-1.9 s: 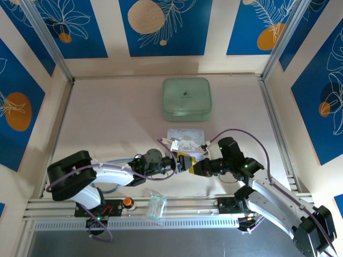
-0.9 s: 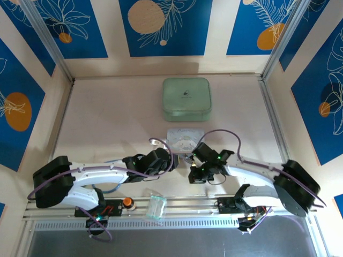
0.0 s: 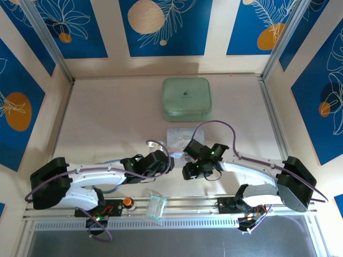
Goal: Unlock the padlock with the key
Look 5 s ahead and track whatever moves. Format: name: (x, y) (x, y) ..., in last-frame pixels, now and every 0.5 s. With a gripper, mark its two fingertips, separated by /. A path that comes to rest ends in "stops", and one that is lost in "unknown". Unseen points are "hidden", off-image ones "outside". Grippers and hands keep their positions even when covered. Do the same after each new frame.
robot's left gripper: (163, 160)/(171, 160) (160, 159)/(168, 158) (157, 160)/(165, 160) (153, 160)/(162, 160) (157, 158)/(165, 158) (168, 156)/(176, 157) (168, 150)/(176, 148) (179, 148)/(184, 150) (180, 147)/(183, 148) (181, 149)/(183, 149) (182, 150)/(183, 150)
robot's right gripper: (188, 176)/(197, 173) (185, 176)/(192, 173) (189, 178)/(194, 174) (189, 177)/(191, 176) (192, 175)/(192, 175) (188, 167)/(188, 167) (184, 155)/(184, 155) (180, 143)/(180, 143) (182, 143)/(182, 143) (184, 142)/(184, 142) (185, 144)/(185, 144)

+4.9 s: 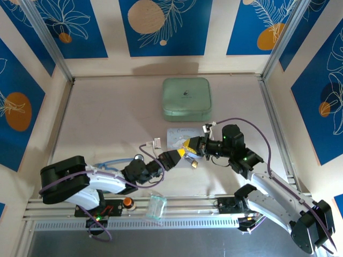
robot's left gripper: (182, 150)/(183, 150) (179, 148)/(179, 148) (181, 147)/(181, 147) (183, 146)/(183, 146) (184, 145)/(184, 145) (184, 145)/(184, 145) (184, 145)/(184, 145) (184, 145)/(184, 145) (178, 145)/(183, 143) (174, 156)/(186, 157) (180, 165)/(191, 162)
robot's right gripper: (185, 144)/(185, 144) (188, 146)/(188, 146) (190, 142)/(194, 146) (187, 146)/(189, 147) (187, 147)/(188, 147) (188, 147)/(188, 147) (188, 148)/(188, 149) (188, 148)/(188, 149) (189, 150)/(189, 150) (202, 156)/(202, 156) (208, 161)/(208, 161)

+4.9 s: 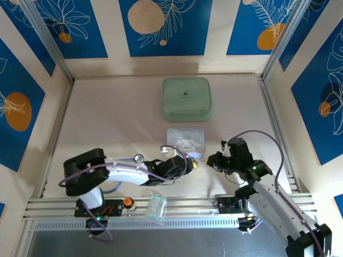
robot's left gripper: (178, 165)/(190, 163) (187, 164)/(195, 161) (190, 163)/(195, 161) (197, 162)/(199, 162) (195, 162)/(196, 162) (196, 158)/(197, 157) (193, 160)/(194, 160) (189, 157)/(190, 157) (190, 155)/(191, 154) stops
robot's right gripper: (208, 161)/(208, 161) (209, 163)/(209, 163) (211, 166)/(211, 166) (210, 170)/(210, 170) (205, 165)/(205, 165) (208, 163)/(208, 163) (206, 166)/(206, 166) (205, 164)/(205, 164) (203, 162)/(203, 162) stops

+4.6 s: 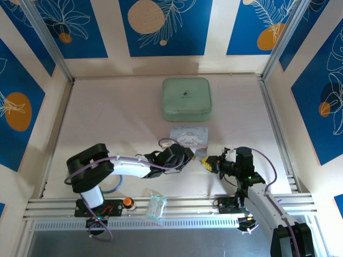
lavender cartoon tin box: (189, 141) (189, 141) (190, 140) (191, 139) (193, 136) (193, 136) (194, 137) (196, 140) (196, 141) stops
robot's left gripper: (191, 154)/(192, 153) (192, 154)/(193, 153) (193, 153)/(194, 152) (195, 153)/(195, 152) (198, 150)/(198, 149) (198, 150)/(198, 149) (199, 152)/(199, 151) (198, 154)/(199, 153) (196, 156)/(197, 155) (197, 157)/(198, 156) (192, 158)/(193, 158)
robot's right gripper: (203, 161)/(203, 161) (202, 160)/(202, 160) (202, 157)/(202, 157) (202, 157)/(202, 157) (203, 152)/(203, 152) (202, 152)/(202, 152) (202, 152)/(203, 155) (203, 155)/(205, 160) (205, 161)/(205, 161) (203, 159)/(203, 159) (203, 163)/(205, 164)

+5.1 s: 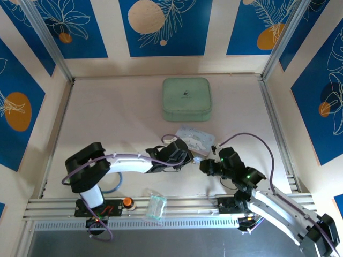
lavender cartoon tin box: (193, 143) (192, 143) (191, 143) (191, 143) (190, 142) (191, 142) (192, 143) (191, 143) (189, 143) (186, 143) (183, 143)
small brass padlock: (192, 161) (190, 159) (189, 159) (188, 158) (187, 158) (187, 159) (187, 162) (185, 164) (182, 167) (179, 168) hidden
robot's left gripper: (190, 157)/(191, 156) (189, 155)/(190, 154) (188, 156)/(189, 155) (186, 155)/(187, 154) (186, 155)/(187, 154) (187, 157)/(188, 156) (184, 160)/(187, 158) (184, 162)/(186, 160) (182, 163)/(184, 162) (180, 163)/(182, 162) (176, 164)/(177, 164)
robot's right gripper: (201, 164)/(204, 164) (193, 161)/(196, 159) (191, 162)/(195, 159) (190, 164)/(193, 162) (189, 160)/(189, 160) (190, 163)/(190, 163) (189, 166)/(189, 166) (188, 170)/(188, 170) (185, 170)/(185, 170) (182, 169)/(185, 168) (192, 163)/(197, 163)

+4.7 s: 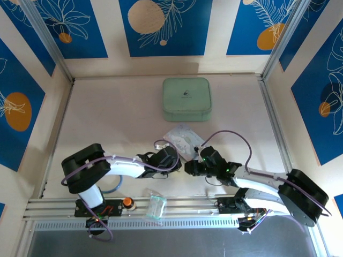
small brass padlock: (178, 169) hidden hidden hidden hidden hidden hidden (169, 170) hidden (170, 166) hidden
robot's left gripper: (177, 164)/(179, 164) (171, 163)/(173, 163) (163, 165)/(167, 166) (164, 167)/(168, 168) (163, 169)/(166, 170) (164, 168)/(168, 170) (164, 171)/(172, 176) (145, 145)/(161, 146) (146, 136)/(164, 136) (159, 132)/(171, 133) (152, 138)/(167, 138)
robot's right gripper: (186, 166)/(189, 166) (195, 161)/(200, 162) (196, 160)/(201, 160) (197, 159)/(202, 160) (201, 158)/(206, 160) (202, 159)/(207, 160) (202, 159)/(206, 160) (194, 168)/(199, 167) (172, 173)/(180, 171) (175, 162)/(184, 162) (173, 163)/(182, 163)

